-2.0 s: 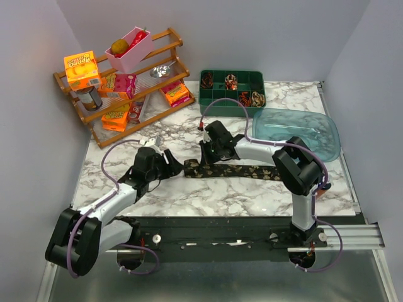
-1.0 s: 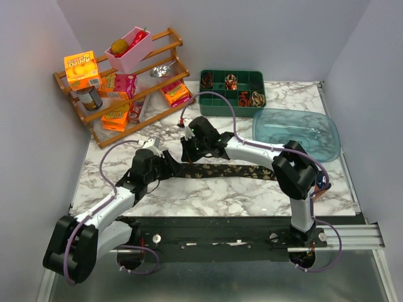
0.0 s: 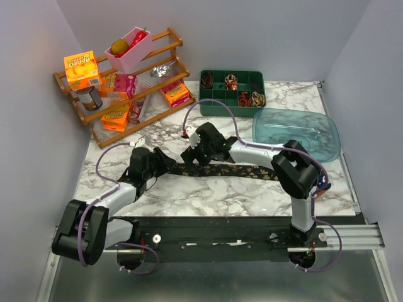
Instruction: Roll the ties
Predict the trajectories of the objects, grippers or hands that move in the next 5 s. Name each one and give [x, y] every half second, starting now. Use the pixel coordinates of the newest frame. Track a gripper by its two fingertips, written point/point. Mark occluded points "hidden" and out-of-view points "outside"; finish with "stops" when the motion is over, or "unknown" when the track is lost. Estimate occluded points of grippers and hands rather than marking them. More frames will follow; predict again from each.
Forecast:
robot's left gripper: [168, 164]/[175, 160] [171, 150]/[178, 147] [167, 149]/[173, 145] [165, 152]/[172, 149] [163, 153]/[163, 153] [155, 162]/[155, 162] [156, 163]/[156, 163] [156, 159]/[156, 159] [156, 161]/[156, 161] [153, 169]/[153, 169] [153, 168]/[153, 168]
robot's right gripper: [187, 171]/[198, 158] [185, 178]/[194, 163] [187, 172]/[191, 165] [187, 172]/[192, 164] [186, 173]/[192, 164] [185, 174]/[190, 165] [184, 174]/[189, 165] [184, 174]/[188, 166] [185, 174]/[192, 161] [170, 167]/[177, 155] [165, 171]/[165, 171]

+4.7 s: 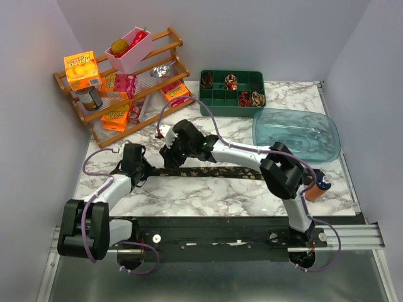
robot's left gripper: [153, 169]/[153, 169] [153, 168]/[153, 168] [153, 167]/[153, 167] [143, 166]/[150, 161] [146, 168]/[152, 163] [147, 170]/[152, 165] [149, 169]/[152, 165] [151, 167]/[151, 167] [154, 160]/[154, 160] [158, 157]/[158, 157] [165, 156]/[165, 156]
robot's right gripper: [164, 167]/[169, 159] [164, 172]/[164, 172] [164, 170]/[164, 170] [164, 171]/[164, 171] [166, 172]/[166, 172] [167, 172]/[167, 172] stops

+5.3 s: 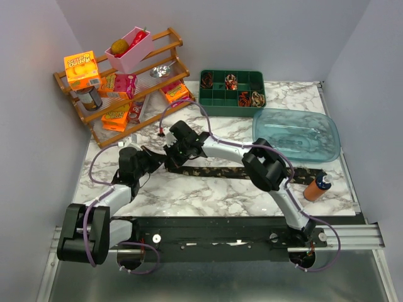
robot's right gripper: [169, 169]/[169, 169] [174, 165]/[174, 165] [182, 169]/[182, 169] [176, 164]/[176, 164] [170, 167]/[170, 167] [174, 165]/[174, 165] [174, 173]/[184, 159] [175, 176]/[183, 162] [174, 175]/[177, 168] [173, 172]/[176, 168] [174, 171]/[176, 167]

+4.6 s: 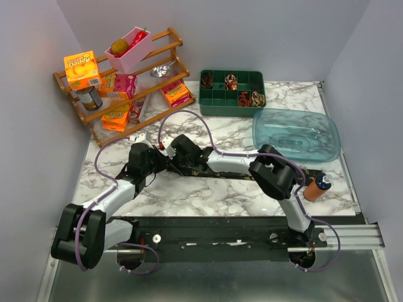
robot's left gripper: [171, 159]/[171, 159] [173, 162]/[173, 162] [173, 160]/[173, 160] [177, 160]/[177, 160] [181, 164]/[181, 164] [182, 164]/[182, 164] [181, 169]/[186, 167] [182, 167]/[189, 164] [185, 164]/[186, 163] [184, 162]/[185, 161] [175, 156]/[177, 155]
robot's right gripper: [173, 171]/[176, 168] [174, 172]/[177, 167] [173, 170]/[182, 157] [187, 168]/[188, 167] [183, 169]/[183, 169] [184, 169]/[184, 169] [185, 165]/[185, 165] [186, 160]/[186, 160] [190, 164]/[190, 164] [189, 166]/[189, 166] [184, 165]/[184, 165]

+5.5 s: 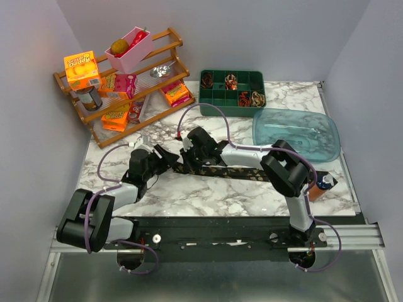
robot's left gripper: [170, 161]/[178, 155] [177, 165]/[180, 162] [177, 163]/[178, 163] [176, 160]/[177, 159] [178, 159]/[179, 158] [165, 157]/[166, 156] [164, 159]/[165, 158] [170, 157]/[171, 157] [176, 157]/[178, 157] [163, 154]/[164, 154] [161, 154]/[162, 154]
robot's right gripper: [184, 170]/[184, 170] [184, 169]/[184, 169] [183, 169]/[183, 169] [182, 167]/[182, 167] [181, 167]/[181, 167] [182, 158]/[182, 158] [190, 160]/[190, 160] [194, 160]/[194, 160] [196, 163]/[196, 163] stops

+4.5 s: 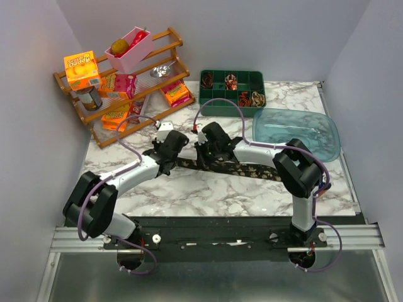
dark floral tie: [255, 171] [257, 172] [259, 172] [261, 172] [263, 172] [263, 172] [262, 172] [260, 172] [257, 172] [254, 172] [254, 172]
robot's left gripper: [163, 154]/[164, 154] [161, 154]/[162, 154] [170, 157]/[172, 157] [172, 156]/[174, 156] [177, 159]/[178, 160] [177, 161]/[186, 164] [181, 163]/[190, 166] [180, 161]/[191, 163] [169, 158]/[181, 157] [160, 169]/[173, 162] [167, 170]/[177, 162]
robot's right gripper: [197, 163]/[197, 163] [197, 162]/[197, 162] [204, 155]/[204, 155] [205, 155]/[205, 155] [208, 157]/[208, 157] [209, 157]/[209, 157] [208, 157]/[208, 157] [206, 156]/[206, 156] [192, 153]/[192, 153] [180, 161]/[180, 161] [181, 163]/[181, 163]

